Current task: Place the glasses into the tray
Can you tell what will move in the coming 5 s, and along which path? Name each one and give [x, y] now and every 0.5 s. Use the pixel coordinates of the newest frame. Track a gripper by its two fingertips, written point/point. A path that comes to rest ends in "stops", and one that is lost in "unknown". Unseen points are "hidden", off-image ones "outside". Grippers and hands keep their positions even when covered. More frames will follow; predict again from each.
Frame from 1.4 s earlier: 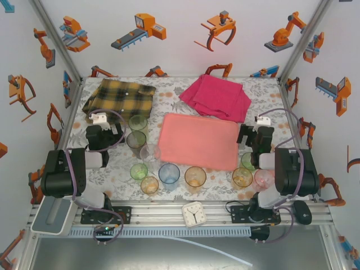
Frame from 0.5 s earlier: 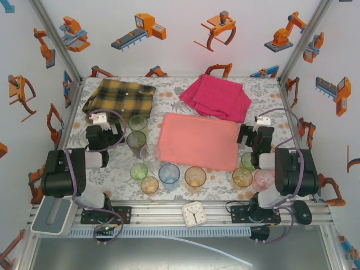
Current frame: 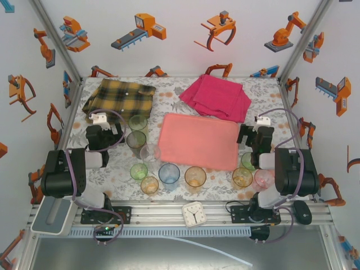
tall pale green glass: [139, 128] [139, 128] [139, 128] [139, 128] [139, 128] [139, 128] [139, 128] [139, 128] [138, 128] [136, 114] [155, 102]
robot's left gripper: [102, 128]/[120, 126] [96, 115]/[115, 113] [89, 106]/[110, 105] [109, 105]/[127, 110] [114, 108]/[132, 113] [115, 109]/[130, 114] [126, 113]/[135, 116] [131, 114]/[138, 116] [135, 114]/[135, 114] [132, 104]/[132, 104] [151, 81]/[151, 81]
robot's right gripper: [244, 128]/[263, 131] [248, 122]/[267, 126] [254, 105]/[274, 111] [222, 102]/[238, 103] [205, 114]/[217, 115] [203, 120]/[216, 121] [202, 120]/[215, 120] [201, 119]/[214, 119] [200, 119]/[213, 119] [200, 118]/[213, 118] [209, 115]/[222, 116]

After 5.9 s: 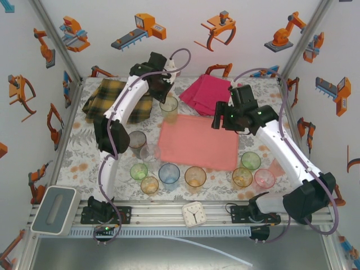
tall smoky grey glass: [137, 145] [137, 145] [137, 145] [137, 145] [137, 145] [137, 145] [138, 144] [138, 143] [142, 123] [156, 124] [163, 127]
robot's left gripper: [169, 95]/[169, 95] [170, 97]/[171, 98] [167, 94]/[173, 98] [160, 85]/[171, 92] [124, 110]/[135, 116] [131, 125]/[139, 129] [135, 126]/[139, 129] [138, 128]/[138, 128] [139, 106]/[139, 106] [157, 108]/[157, 108] [166, 111]/[166, 111]

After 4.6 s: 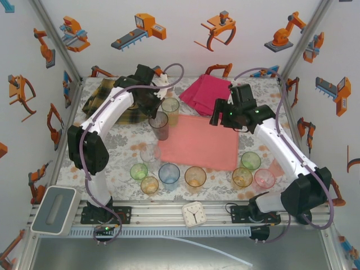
tall smoky grey glass: [159, 126] [164, 127] stops
tall clear glass: [151, 157] [151, 157] [151, 157] [151, 157] [151, 157] [151, 157] [151, 157] [151, 156] [150, 155] [150, 154] [156, 137]
robot's left gripper: [160, 110]/[160, 110] [167, 111]/[167, 111] [167, 112]/[169, 113] [166, 110]/[170, 113] [162, 106]/[168, 112] [145, 106]/[154, 114] [145, 134]/[151, 141] [151, 137]/[155, 143] [153, 140]/[156, 143] [153, 138]/[154, 139] [157, 122]/[158, 123]

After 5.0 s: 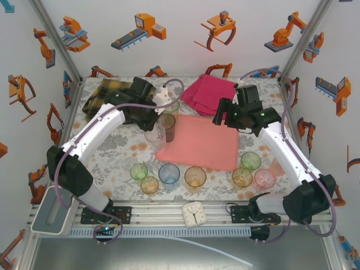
tall clear glass: [156, 137] [161, 138] [163, 141] stops
robot's left gripper: [157, 122]/[158, 123] [163, 124]/[164, 125] [165, 126]/[166, 127] [166, 128]/[167, 129] [166, 127]/[167, 129] [166, 127]/[167, 129] [164, 126]/[168, 131] [163, 124]/[168, 131] [160, 122]/[166, 131] [146, 113]/[156, 125] [120, 109]/[136, 115]
robot's right gripper: [218, 112]/[232, 115] [220, 113]/[234, 116] [221, 113]/[235, 116] [222, 115]/[236, 118] [222, 115]/[236, 118] [223, 116]/[237, 119] [223, 116]/[237, 119] [224, 116]/[238, 119] [224, 116]/[238, 119] [222, 116]/[236, 118] [216, 126]/[230, 126]

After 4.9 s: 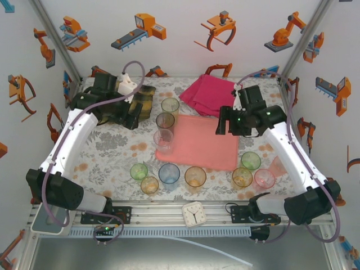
tall amber glass: [195, 179] [195, 179] [195, 179] [195, 179] [195, 179] [195, 179] [195, 179] [195, 179] [196, 178] [196, 174] [197, 162]
robot's left gripper: [124, 109]/[139, 116] [111, 111]/[128, 113] [114, 112]/[130, 114] [113, 109]/[129, 113] [115, 111]/[130, 114] [114, 109]/[130, 112] [113, 107]/[128, 111] [111, 109]/[127, 113] stops
robot's right gripper: [220, 123]/[234, 124] [206, 134]/[220, 132] [200, 154]/[213, 150] [199, 160]/[211, 156] [197, 161]/[208, 157] [198, 163]/[207, 159] [198, 163]/[206, 160] [196, 165]/[204, 162] [198, 164]/[203, 162] [201, 160]/[202, 159] [200, 152]/[201, 151]

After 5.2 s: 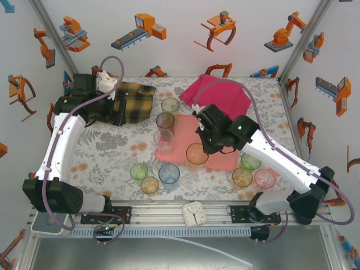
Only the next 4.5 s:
tall amber glass: [197, 157] [201, 129] [192, 115] stops
robot's right gripper: [203, 141]/[203, 141] [208, 113]/[209, 113] [199, 101]/[200, 101] [200, 99]/[200, 99] [196, 99]/[198, 98] [194, 98]/[199, 97] [194, 91]/[202, 90] [182, 127]/[192, 123] [171, 154]/[181, 149] [171, 159]/[180, 155]

